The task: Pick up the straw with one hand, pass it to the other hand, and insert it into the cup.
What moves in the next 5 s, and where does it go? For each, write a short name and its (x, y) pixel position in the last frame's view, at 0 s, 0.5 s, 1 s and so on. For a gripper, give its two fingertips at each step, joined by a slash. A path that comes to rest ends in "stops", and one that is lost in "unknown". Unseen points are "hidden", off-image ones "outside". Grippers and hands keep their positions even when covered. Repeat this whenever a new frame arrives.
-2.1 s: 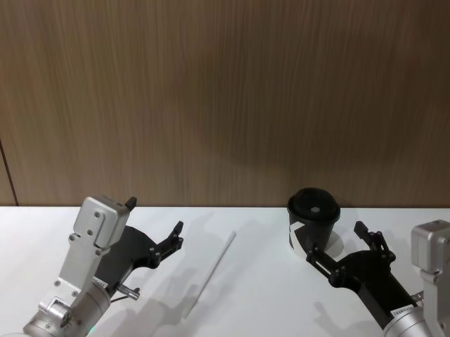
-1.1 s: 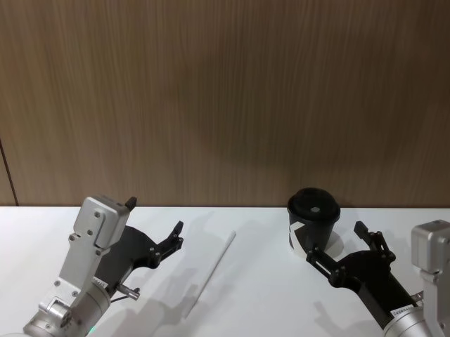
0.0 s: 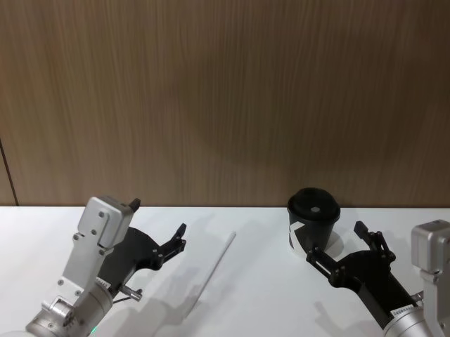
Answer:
robot's left gripper: (138, 201)/(182, 226) (145, 217)/(187, 241) (148, 239)/(188, 263) (154, 256)/(190, 284) (162, 268)/(195, 301) (167, 275)/(200, 307) (169, 282)/(203, 311) (173, 287)/(205, 312) (179, 291)/(201, 309) (180, 293)/(200, 308) (182, 295)/(198, 307)

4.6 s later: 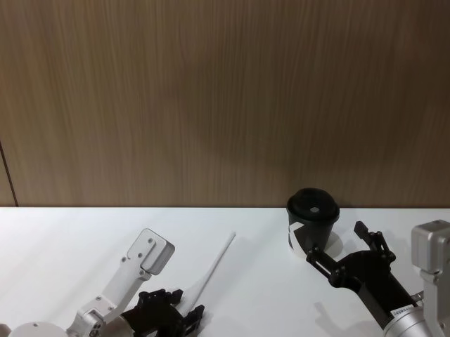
white straw: (210, 275) (210, 275) (210, 275) (214, 275) (218, 275) (222, 269) (230, 241) (239, 216) (256, 200) (276, 192) (283, 190)
robot's left gripper: (180, 293)/(199, 308) (182, 295)/(197, 307) (183, 297)/(195, 306) (184, 298)/(193, 305) (187, 301)/(188, 302) (187, 301)/(188, 302) (191, 279)/(192, 280) (200, 242)/(201, 243) (212, 228)/(213, 229) (231, 221)/(232, 223) (237, 219)/(238, 220)

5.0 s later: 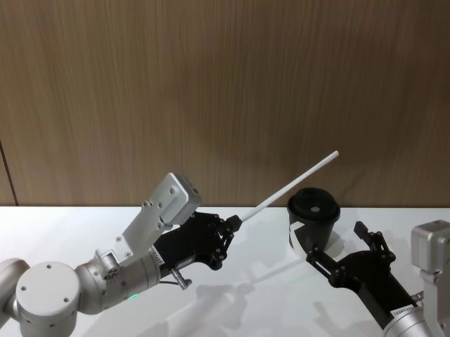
robot's right gripper: (311, 236)/(359, 224) (308, 244)/(352, 228) (318, 236)/(359, 217) (324, 220)/(360, 200) (324, 204)/(356, 189) (325, 177)/(353, 176) (322, 161)/(349, 173) (315, 160)/(340, 175) (306, 155)/(330, 172) (303, 151)/(322, 166) (308, 154)/(316, 161)

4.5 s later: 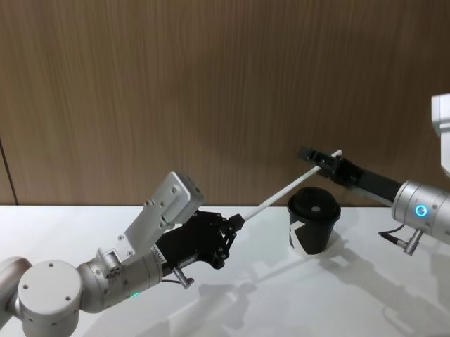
white straw: (287, 188) (287, 186) (286, 185) (296, 189) (303, 185) (316, 166) (340, 135) (341, 131) (335, 134) (330, 137) (330, 140)
robot's left gripper: (240, 218)/(241, 219) (240, 218)/(241, 219) (240, 218)/(241, 219) (238, 212)/(247, 223) (233, 203)/(256, 232) (228, 198)/(259, 238) stops
robot's right gripper: (303, 151)/(322, 166) (308, 154)/(316, 161) (312, 157)/(314, 159) (317, 156)/(318, 157) (322, 152)/(323, 153) (329, 129)/(330, 129) (349, 97)/(351, 97) (350, 90)/(351, 89) (334, 101)/(335, 100) (333, 104)/(334, 103) (334, 107)/(335, 107)

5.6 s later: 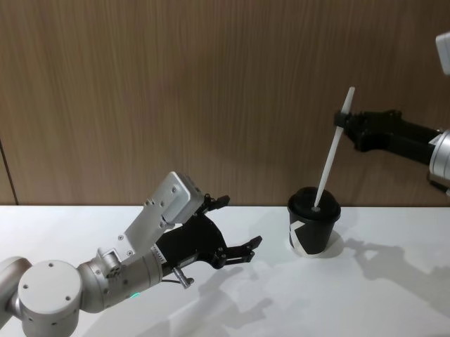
white straw: (334, 147) (334, 153) (332, 163) (327, 186) (325, 200) stops
robot's left gripper: (228, 198)/(259, 238) (228, 198)/(259, 238) (228, 198)/(259, 238) (228, 198)/(259, 238) (228, 198)/(259, 238) (231, 180)/(263, 220) (230, 163)/(266, 201) (223, 159)/(260, 195) (224, 147)/(262, 182) (227, 137)/(264, 172) (228, 134)/(265, 169)
robot's right gripper: (338, 115)/(339, 114) (339, 121)/(340, 120) (338, 125)/(339, 124) (332, 128)/(340, 124) (324, 131)/(345, 120) (313, 145)/(347, 127) (312, 155)/(350, 137) (318, 162)/(356, 144) (316, 176)/(355, 157) (312, 183)/(350, 163) (311, 186)/(349, 165)

